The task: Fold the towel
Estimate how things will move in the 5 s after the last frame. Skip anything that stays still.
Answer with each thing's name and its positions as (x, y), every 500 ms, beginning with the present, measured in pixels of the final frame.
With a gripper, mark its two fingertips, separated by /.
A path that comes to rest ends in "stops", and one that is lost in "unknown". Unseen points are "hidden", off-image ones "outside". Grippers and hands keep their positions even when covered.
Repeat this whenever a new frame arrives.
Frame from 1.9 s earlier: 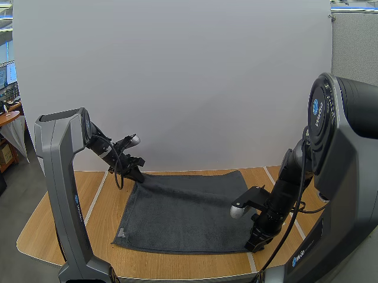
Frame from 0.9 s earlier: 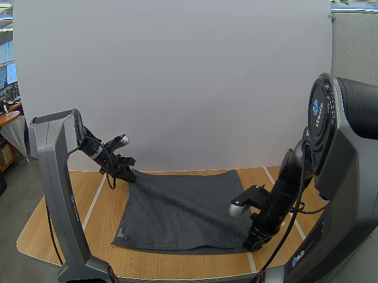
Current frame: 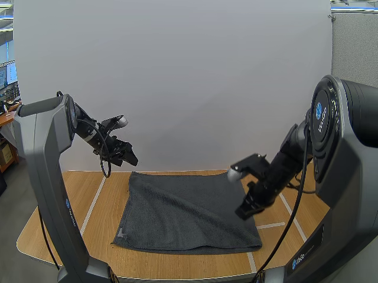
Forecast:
dark gray towel: (185, 212) (185, 212) (185, 212) (185, 212) (184, 213) (183, 214) (177, 217) stops
robot's left gripper: (124, 163)/(139, 162) (127, 171)/(141, 173) (148, 198)/(149, 198) (158, 215)/(158, 215) (146, 230)/(146, 230) (133, 236)/(133, 236) (115, 244)/(115, 244) (127, 213)/(127, 213) (128, 191)/(128, 191) (147, 195)/(147, 195) (144, 199)/(144, 199)
robot's right gripper: (245, 222)/(245, 222) (241, 196)/(241, 196) (228, 186)/(228, 186) (223, 192)/(223, 192) (227, 193)/(227, 193) (228, 193)/(228, 193) (228, 193)/(228, 193) (228, 188)/(228, 188) (219, 199)/(219, 199) (223, 233)/(223, 233) (234, 245)/(234, 245)

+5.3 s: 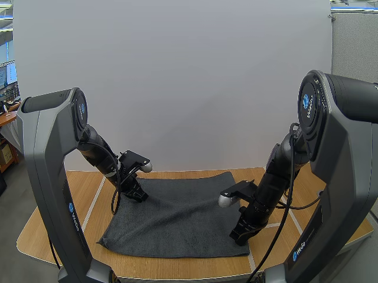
robot's left gripper: (142, 198)/(142, 198) (143, 199)/(143, 199) (141, 199)/(141, 199) (135, 197)/(135, 197) (143, 195)/(143, 195) (128, 156)/(130, 156) (116, 119)/(128, 125) (114, 111)/(128, 117) (114, 111)/(128, 117) (111, 110)/(132, 118) (116, 110)/(126, 113)
robot's right gripper: (239, 245)/(239, 245) (242, 247)/(242, 247) (245, 251)/(245, 251) (247, 251)/(247, 251) (243, 244)/(243, 244) (229, 185)/(242, 180) (220, 171)/(233, 170) (220, 180)/(232, 179) (220, 177)/(233, 176) (214, 178)/(230, 178) (217, 181)/(222, 181)

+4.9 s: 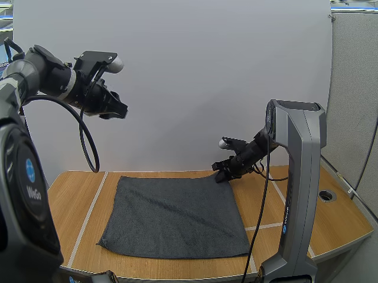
dark gray towel: (174, 218) (174, 217) (173, 216) (171, 217) (165, 218) (158, 218) (151, 216) (146, 216) stops
robot's left gripper: (112, 110)/(130, 116) (121, 98)/(121, 98) (117, 74)/(117, 74) (117, 74)/(117, 74) (117, 63)/(117, 63) (118, 58)/(118, 58) (125, 57)/(125, 57) (125, 52)/(125, 52) (125, 52)/(125, 52) (125, 49)/(125, 49) (125, 46)/(125, 46)
robot's right gripper: (216, 180)/(224, 180) (218, 180)/(218, 180) (206, 171)/(206, 171) (189, 172)/(189, 172) (170, 174)/(171, 174) (148, 174)/(148, 174) (132, 167)/(132, 167) (127, 174)/(127, 174) (127, 173)/(127, 173) (121, 179)/(134, 176) (122, 169)/(137, 170)

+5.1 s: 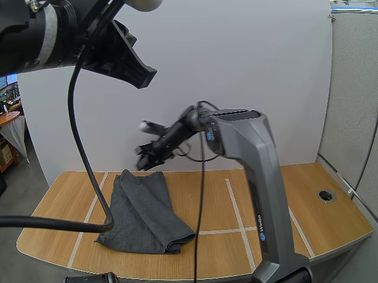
robot's right gripper: (128, 169)/(140, 170) (195, 182)/(195, 182) (195, 207)/(195, 207) (184, 201)/(184, 201) (191, 209)/(191, 209) (190, 220)/(199, 216) (209, 205)/(209, 205) (211, 196)/(211, 196) (192, 211)/(192, 211) (216, 198)/(216, 198) (244, 165)/(244, 165)

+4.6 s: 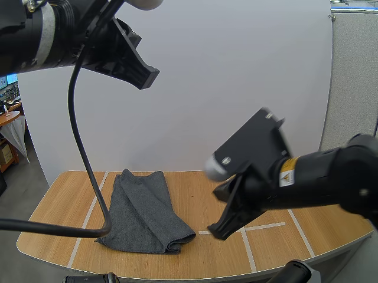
robot's left gripper: (131, 46)/(131, 46) (131, 46)/(131, 46) (131, 46)/(131, 46) (141, 55)/(141, 55) (147, 134)/(147, 134) (146, 155)/(146, 155) (143, 160)/(143, 160) (163, 176)/(170, 193) (172, 218)/(175, 238) (177, 220)/(182, 240) (179, 220)/(185, 238)
robot's right gripper: (223, 187)/(223, 187) (246, 162)/(246, 162) (266, 140)/(266, 140) (271, 140)/(271, 140) (264, 144)/(264, 144) (255, 150)/(255, 150) (216, 170)/(216, 170) (224, 165)/(224, 165) stops

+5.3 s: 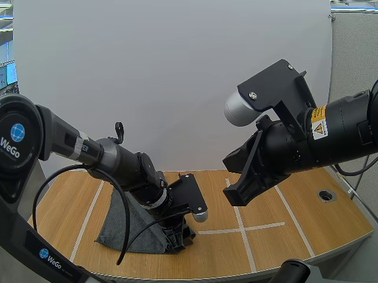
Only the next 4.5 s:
dark gray towel: (144, 215) (144, 215) (144, 215) (143, 215) (142, 215) (138, 216) (134, 215) (133, 215) (136, 216) (138, 216)
robot's left gripper: (181, 223)/(187, 243) (184, 224)/(189, 245) (182, 226)/(186, 247) (183, 233)/(184, 241) (182, 229)/(182, 230) (164, 225)/(164, 225) (156, 217)/(156, 217) (145, 218)/(145, 218) (139, 210)/(151, 230) (144, 183)/(158, 202)

